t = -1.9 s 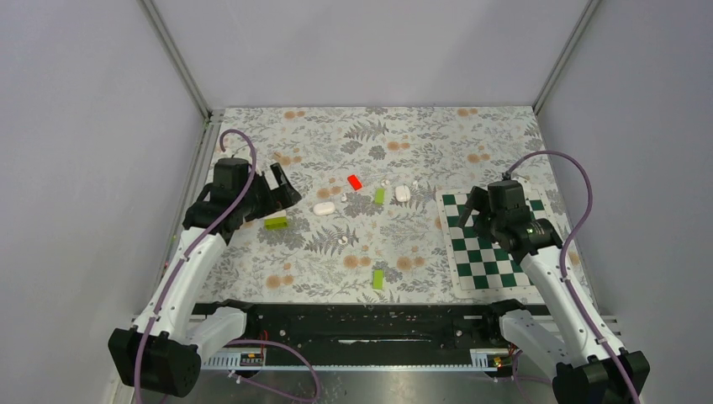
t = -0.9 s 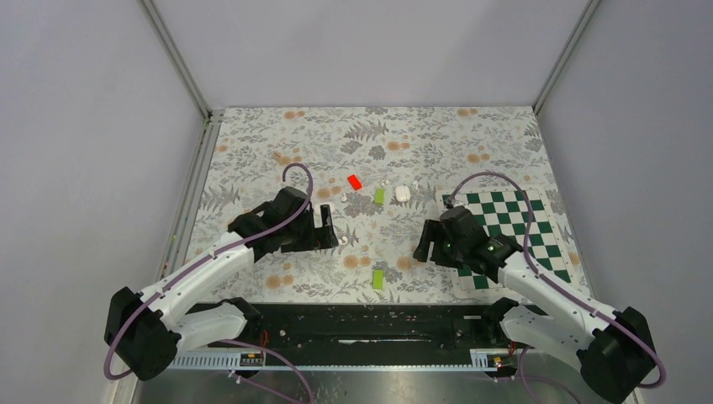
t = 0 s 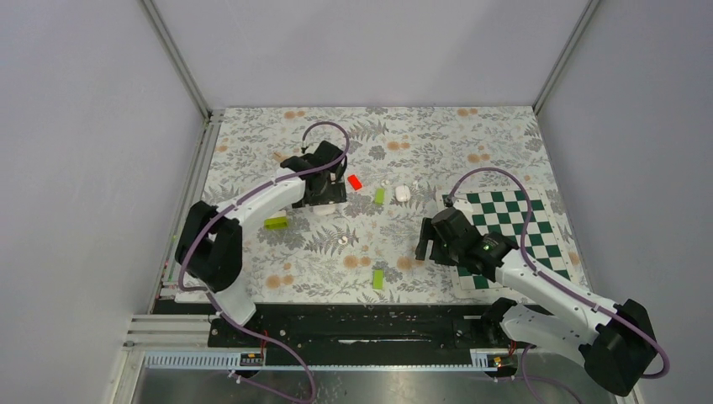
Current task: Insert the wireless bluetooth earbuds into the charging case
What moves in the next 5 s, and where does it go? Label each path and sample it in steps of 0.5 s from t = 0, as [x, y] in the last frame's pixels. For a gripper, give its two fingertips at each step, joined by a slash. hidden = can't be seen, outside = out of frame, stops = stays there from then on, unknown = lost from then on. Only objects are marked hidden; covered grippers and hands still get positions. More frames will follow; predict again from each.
white oval charging case: [324, 208] [324, 208] [324, 208] hidden hidden hidden hidden hidden [374, 225] [378, 229] [378, 221]
robot's left gripper: [305, 204]/[336, 200] [310, 213]/[338, 208] [314, 211]/[336, 207] [329, 217]/[350, 215] [343, 221]/[362, 225] [350, 219]/[366, 229] [351, 221]/[367, 232] [348, 221]/[365, 234] [341, 210]/[365, 227] [332, 207]/[356, 219] [341, 224]/[358, 250]
robot's right gripper: [417, 251]/[444, 255] [417, 250]/[444, 254] [416, 250]/[444, 254] [412, 242]/[439, 247] [387, 210]/[404, 224] [364, 204]/[375, 220] [352, 210]/[359, 222] [351, 220]/[354, 226] [357, 220]/[360, 226] [377, 221]/[380, 227] [378, 213]/[381, 220]

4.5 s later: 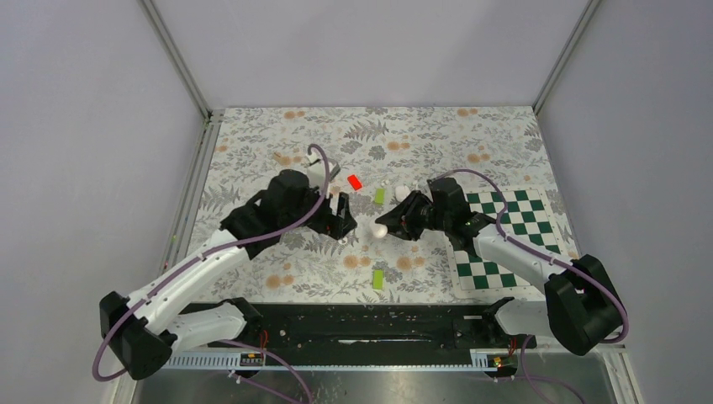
white oval charging case: [379, 230] [378, 220] [376, 218] [374, 218] [373, 218] [372, 219] [371, 222] [373, 221] [378, 217] [377, 212] [373, 207]
robot's left gripper: [333, 211]/[356, 223] [343, 224]/[359, 251] [356, 213]/[373, 237] [360, 212]/[375, 233] [363, 214]/[375, 232] [365, 216]/[371, 225] [361, 222]/[365, 229] [351, 215]/[366, 236] [323, 190]/[349, 198] [333, 210]/[350, 208] [345, 209]/[357, 205]
robot's right gripper: [377, 221]/[380, 227] [378, 212]/[380, 219] [375, 207]/[376, 215] [374, 210]/[375, 217] [373, 210]/[374, 217] [370, 212]/[372, 219] [370, 215]/[372, 222] [371, 216]/[374, 223] [378, 211]/[381, 214] [379, 204]/[381, 206] [372, 199]/[372, 202]

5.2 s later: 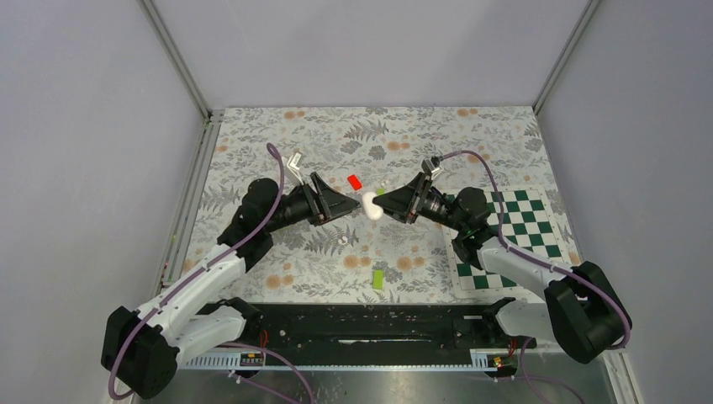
white oval charging case: [372, 205] [372, 204] [371, 202] [374, 206] [375, 211] [383, 212] [384, 227] [371, 218] stops
robot's left gripper: [351, 208]/[359, 203] [362, 204]/[366, 199] [367, 201]/[369, 198] [369, 205]/[370, 202] [370, 210]/[372, 207] [369, 208]/[372, 203] [351, 209]/[366, 214] [355, 228]/[366, 255] [356, 210]/[369, 234] [361, 211]/[371, 230] [362, 206]/[368, 218]
robot's right gripper: [373, 199]/[373, 202] [373, 197]/[373, 200] [371, 195]/[372, 198] [375, 199]/[377, 201] [378, 204]/[382, 206] [385, 205]/[389, 208] [388, 219]/[392, 224] [372, 211]/[375, 218] [369, 208]/[372, 214] stops

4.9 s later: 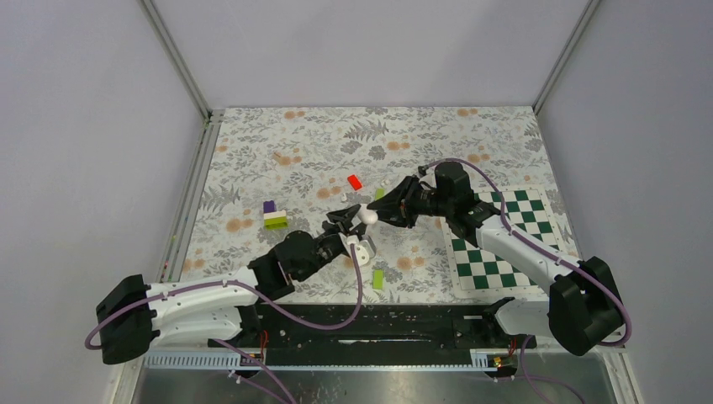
white oval charging case: [368, 214] [364, 211] [355, 199] [365, 207] [371, 202] [373, 201] [373, 200] [372, 200] [372, 200] [373, 200] [381, 205]
robot's left gripper: [361, 206]/[368, 219] [362, 211]/[365, 217] [339, 199]/[345, 205] [365, 211]/[367, 213] [372, 205]/[373, 206] [372, 206]/[373, 207] [371, 205]/[373, 206] [364, 195]/[363, 194] [369, 196]/[368, 194] [369, 197]/[369, 196] [370, 203]/[371, 202]
robot's right gripper: [368, 207]/[371, 213] [369, 204]/[372, 218] [393, 192]/[399, 202] [399, 201]/[404, 201] [384, 207]/[387, 204] [375, 204]/[377, 203] [375, 201]/[376, 201] [375, 201]/[376, 201] [374, 200]/[375, 200] [375, 200]/[376, 201] [379, 206]/[383, 207]

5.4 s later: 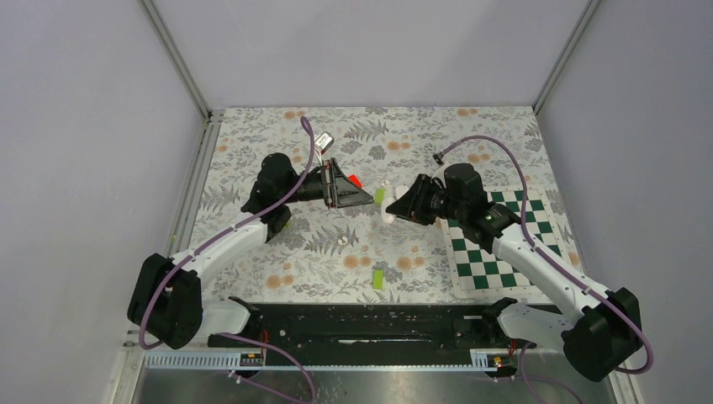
white oval charging case: [388, 210] [381, 206] [375, 203] [373, 206] [374, 209] [377, 211] [379, 211] [381, 222] [375, 227] [370, 226] [368, 226]
robot's left gripper: [372, 198]/[373, 197] [363, 200]/[372, 194] [371, 208]/[373, 196] [375, 205]/[374, 192] [368, 209]/[371, 197] [365, 212]/[372, 202] [361, 213]/[371, 205] [338, 196]/[358, 204] [345, 216]/[361, 249] [352, 214]/[367, 248] [358, 216]/[370, 240]
robot's right gripper: [388, 209]/[393, 212] [387, 210]/[392, 212] [375, 201]/[378, 203] [375, 202]/[378, 204] [378, 206]/[381, 208] [379, 209]/[382, 211] [379, 209]/[382, 212] [385, 212]/[389, 218] [373, 222]/[377, 229] [370, 222]/[373, 229] [367, 219]/[369, 226]

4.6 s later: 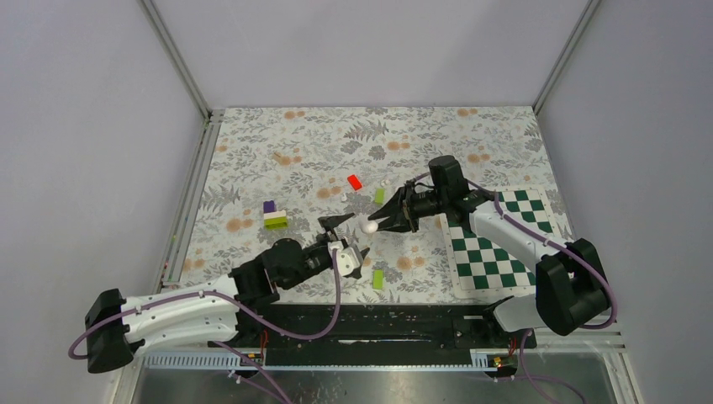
white oval charging case: [369, 225] [367, 226] [366, 226] [368, 223] [371, 216] [374, 209] [376, 201] stops
robot's left gripper: [355, 215]/[369, 247] [359, 217]/[368, 235] [362, 224]/[364, 229] [357, 223]/[361, 229] [358, 218]/[361, 221] [373, 202]/[373, 202] stops
robot's right gripper: [369, 220]/[372, 227] [366, 221]/[369, 228] [366, 221]/[368, 228] [369, 206]/[379, 232] [387, 207]/[398, 213] [384, 205]/[391, 206] [382, 204]/[385, 205] [380, 206]/[381, 206] [379, 204]/[379, 204] [379, 200]/[379, 201] [377, 198]/[378, 199]

